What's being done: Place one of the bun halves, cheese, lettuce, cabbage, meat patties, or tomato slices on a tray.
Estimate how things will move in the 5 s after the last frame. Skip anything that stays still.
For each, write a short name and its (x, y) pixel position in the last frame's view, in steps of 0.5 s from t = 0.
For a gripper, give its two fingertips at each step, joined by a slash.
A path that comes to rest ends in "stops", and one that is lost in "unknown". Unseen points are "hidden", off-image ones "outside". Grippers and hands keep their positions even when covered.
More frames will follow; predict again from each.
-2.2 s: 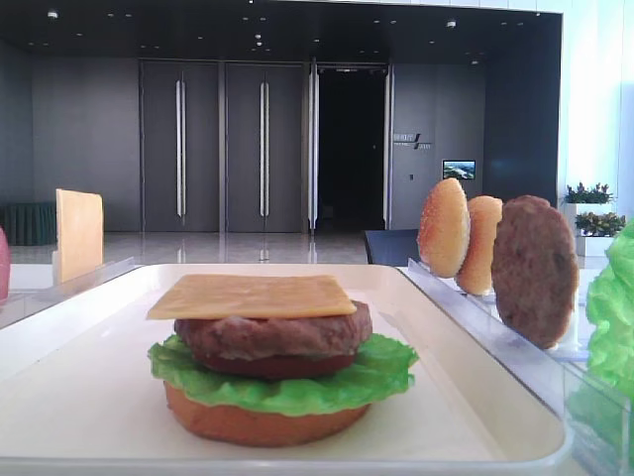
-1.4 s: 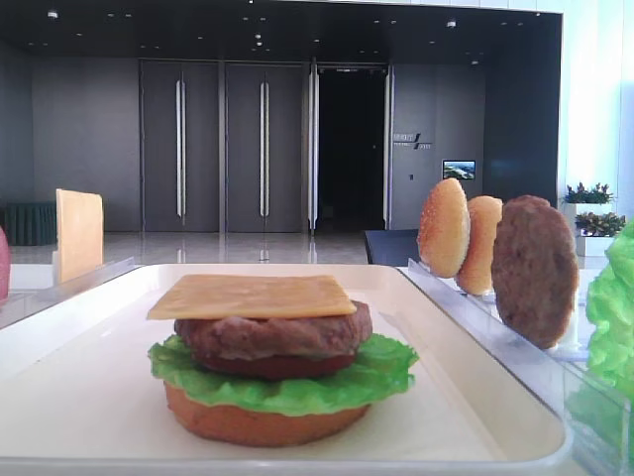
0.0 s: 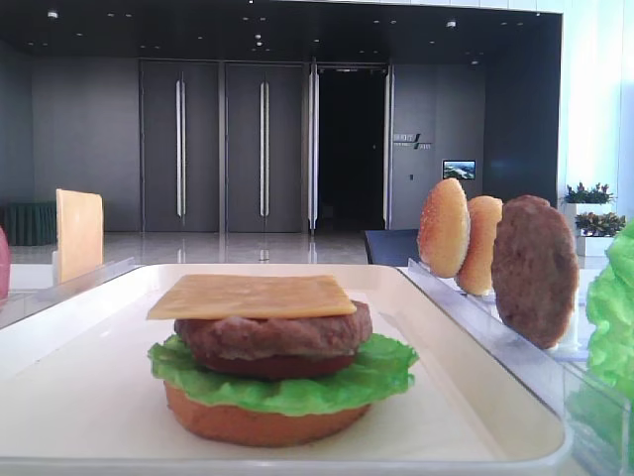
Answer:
robot's right gripper: outside outside outside outside outside outside (503, 126)/(570, 127) (414, 129)/(477, 135) (397, 158)/(457, 162) (408, 181)/(468, 183) (411, 192)/(466, 193)

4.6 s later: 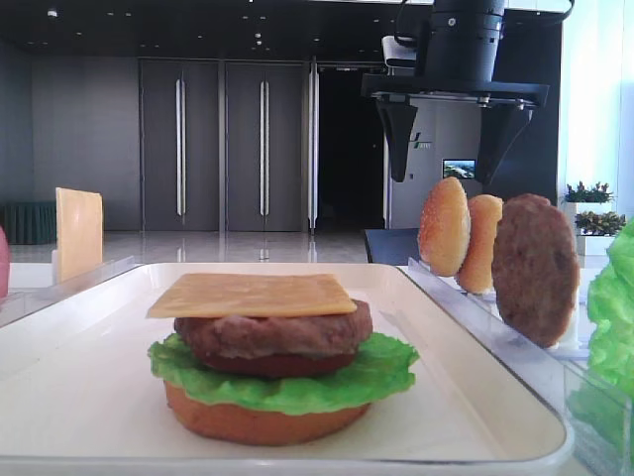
sesame top bun half: (444, 227) (444, 227) (443, 227) (441, 226) (440, 225) (440, 223) (412, 142) (486, 98) (542, 64) hidden hidden
robot's right gripper: (409, 182)/(468, 183) (411, 192)/(466, 193) (412, 196)/(459, 196) (407, 200)/(447, 200) (425, 200)/(443, 199) (424, 197)/(440, 197) (399, 114)/(414, 116) (415, 60)/(428, 62) (593, 7)/(611, 8) outside outside

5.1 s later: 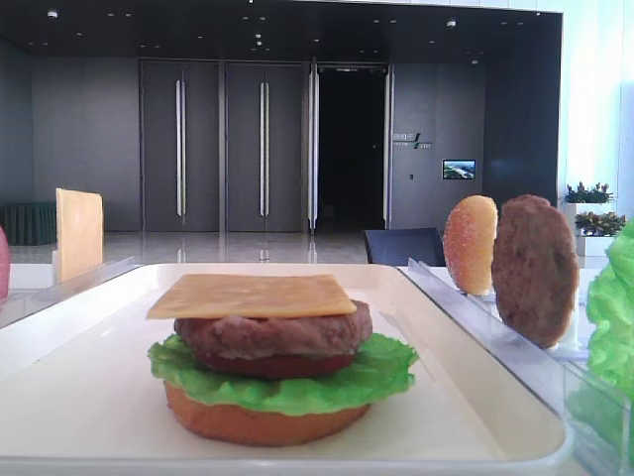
sesame top bun half: hidden hidden hidden hidden hidden (394, 8) (342, 56) (278, 115) (213, 175) (189, 179) (207, 195)
robot's right gripper: outside outside outside outside outside outside outside (300, 25)/(316, 56) (243, 100)/(259, 129) (204, 117)/(219, 146) (248, 120)/(260, 147)

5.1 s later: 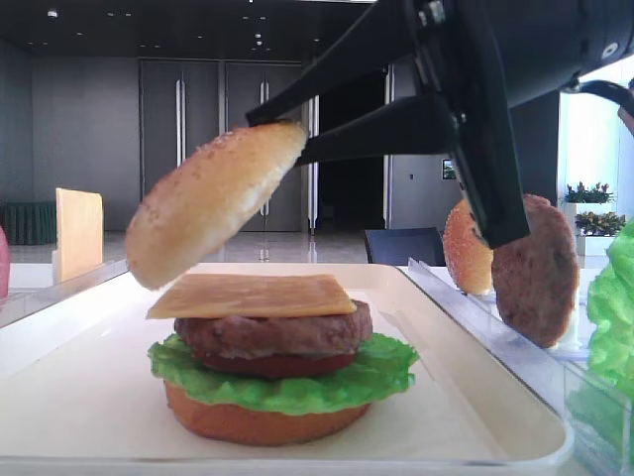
sesame top bun half: (214, 202) (213, 216) (218, 212) (244, 215) (239, 229) (234, 234) (245, 255) (255, 264) (263, 271) stops
robot's right gripper: (248, 135)/(261, 162) (249, 154)/(262, 180) (253, 143)/(266, 169) (276, 152)/(288, 177) (273, 173)/(284, 198) (273, 174)/(285, 199) (255, 139)/(305, 243) (257, 146)/(312, 244) (283, 202)/(348, 290) (297, 152)/(365, 235) outside/(436, 31)

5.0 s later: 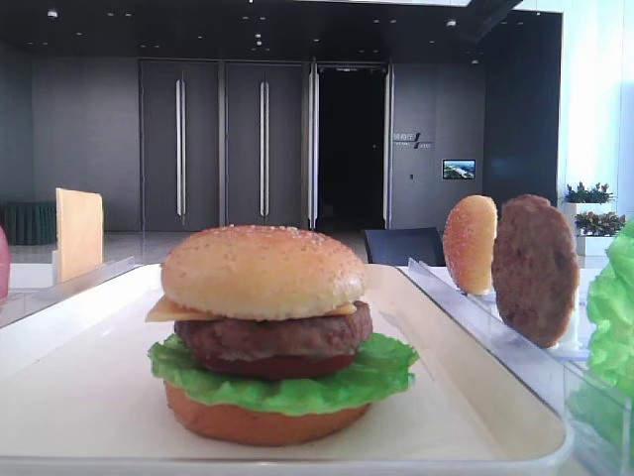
robot's right gripper: outside/(451, 24) (540, 0)/(602, 9) outside outside outside outside outside outside outside outside outside

